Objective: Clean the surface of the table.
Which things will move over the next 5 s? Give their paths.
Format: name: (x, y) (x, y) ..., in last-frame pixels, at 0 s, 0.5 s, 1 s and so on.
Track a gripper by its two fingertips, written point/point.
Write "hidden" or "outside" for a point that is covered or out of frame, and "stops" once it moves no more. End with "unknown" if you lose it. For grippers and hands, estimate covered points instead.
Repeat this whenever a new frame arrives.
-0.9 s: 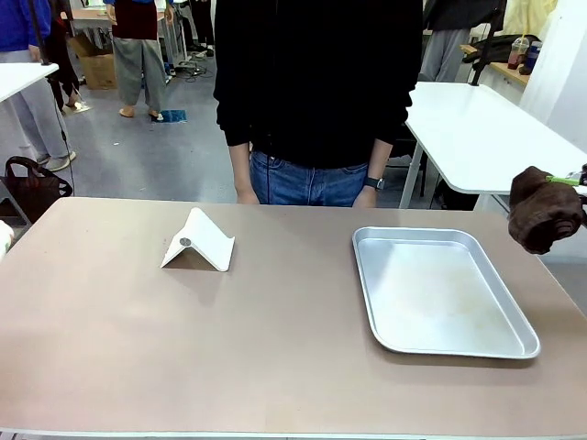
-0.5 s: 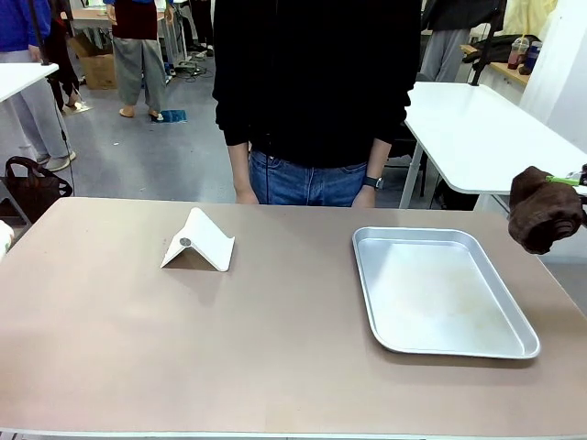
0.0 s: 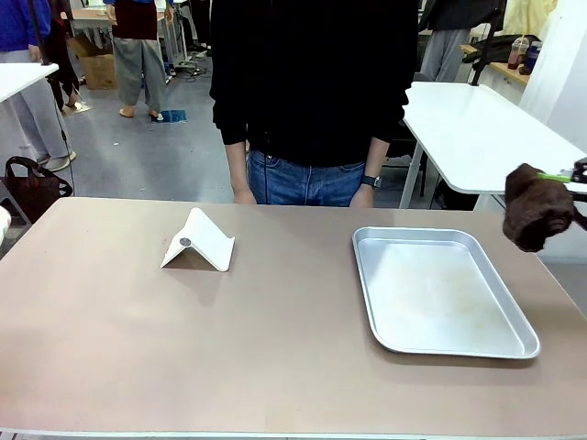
pink lint roller with black handle: (0, 224) (62, 188) (119, 201) (175, 215) (219, 225) (211, 225) (207, 224) (207, 226) stops
brown towel: (537, 208) (413, 203) (385, 221) (357, 239) (334, 254) (331, 256) (324, 267) (321, 270) stops
robot's left gripper: outside outside (126, 191)/(122, 199) (191, 212)/(184, 216) (199, 217)/(192, 221) (195, 217)/(188, 221) (187, 210)/(179, 214) (195, 211)/(187, 214) (197, 213)/(189, 216) (203, 207)/(181, 217) (203, 205)/(177, 217)
robot's right gripper: (535, 187)/(537, 179) (412, 183)/(412, 176) (348, 223)/(346, 216) (334, 237)/(333, 231) (334, 237)/(332, 232) (333, 238)/(331, 233) (323, 251)/(320, 245) (321, 254)/(319, 249) (320, 254)/(318, 249) (330, 266)/(316, 236) (331, 268)/(315, 234)

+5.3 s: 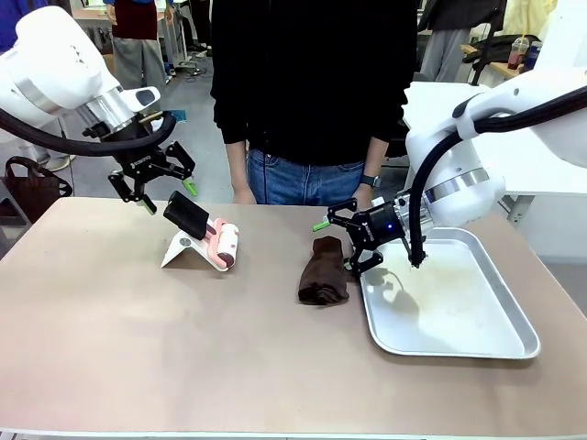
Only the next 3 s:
robot's left gripper: (196, 198)/(161, 214) (175, 192)/(137, 209) (150, 182)/(112, 203) (129, 192)/(97, 219) (102, 210)/(89, 248) (8, 203)/(25, 252) outside
robot's right gripper: (331, 267)/(314, 231) (339, 265)/(317, 230) (343, 253)/(310, 227) (347, 242)/(312, 215) (336, 265)/(313, 222) (440, 254)/(449, 200) (507, 233)/(531, 183)

